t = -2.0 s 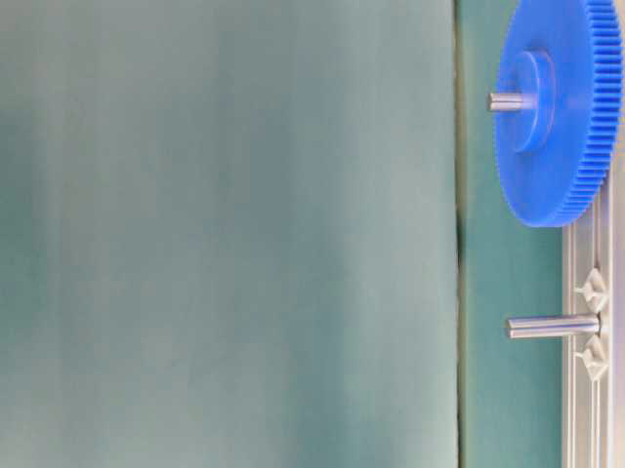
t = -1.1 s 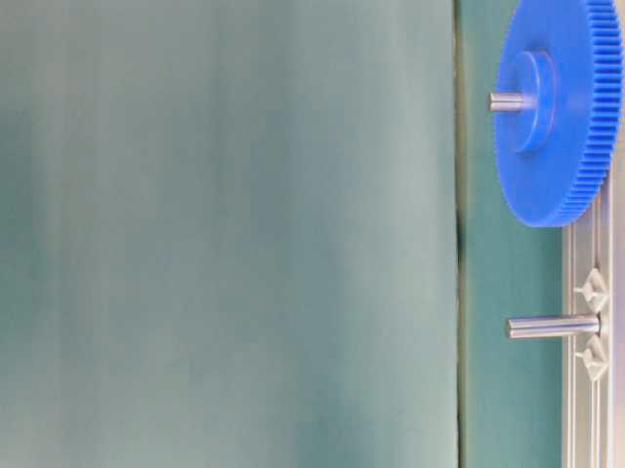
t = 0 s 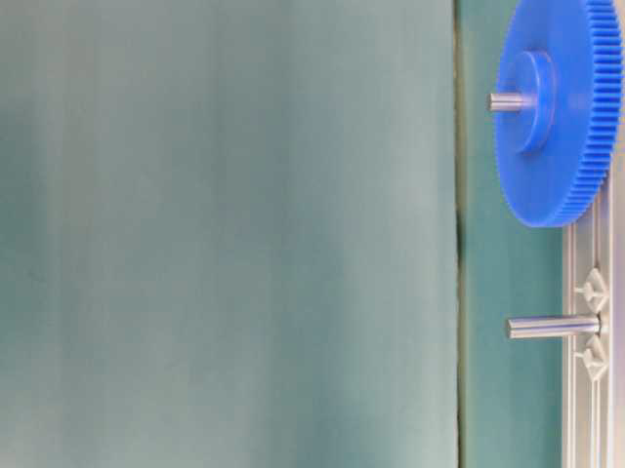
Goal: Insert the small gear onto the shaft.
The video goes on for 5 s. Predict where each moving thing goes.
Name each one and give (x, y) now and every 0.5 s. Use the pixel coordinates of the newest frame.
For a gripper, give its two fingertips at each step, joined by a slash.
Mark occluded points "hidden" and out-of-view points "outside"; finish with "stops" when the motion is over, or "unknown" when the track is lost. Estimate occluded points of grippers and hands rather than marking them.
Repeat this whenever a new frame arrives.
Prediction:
black robot gripper: outside (472, 463)/(460, 451) (551, 409)/(545, 399) (614, 376)/(614, 367) outside outside outside outside outside outside outside

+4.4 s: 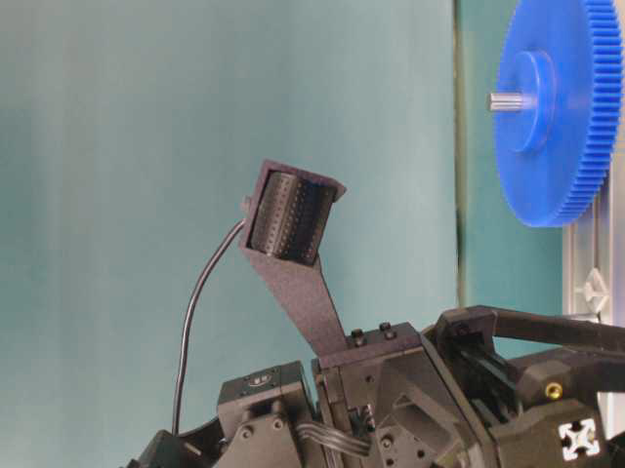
small blue gear: hidden hidden hidden hidden hidden hidden hidden (623, 343) (565, 351) (444, 335) (425, 329)
black robot gripper: outside outside outside outside outside outside outside outside (582, 386)/(542, 343) (433, 347)/(415, 320) (418, 337)/(403, 315)

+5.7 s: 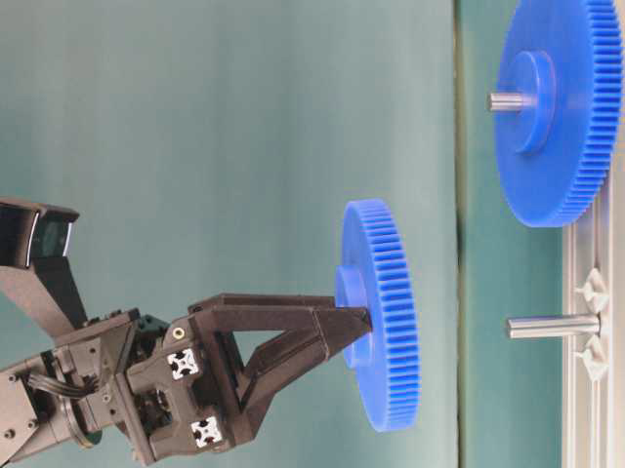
small blue gear: (379, 315) (417, 319) (455, 323) (486, 322) (512, 324) (516, 333) (514, 332) (518, 332) (530, 331) (550, 329) (570, 326)
black robot gripper: (370, 320)/(358, 307) (409, 324)/(395, 311) (448, 329)/(432, 316) (481, 326)/(463, 314) (509, 327)/(489, 315) (513, 337)/(492, 326) (511, 335)/(492, 325) (511, 339)/(491, 328) (509, 340)/(490, 329) (501, 334)/(485, 326) (493, 328)/(481, 322)

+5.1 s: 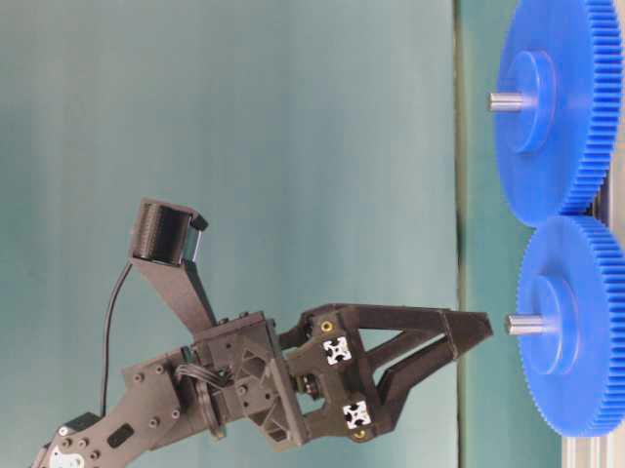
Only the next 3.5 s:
black robot gripper: (491, 327)/(481, 322) (427, 339)/(411, 327) (363, 351)/(343, 333) (338, 355)/(323, 335) (316, 361)/(304, 337) (324, 365)/(311, 342) (330, 368)/(315, 345) (330, 368)/(315, 345)

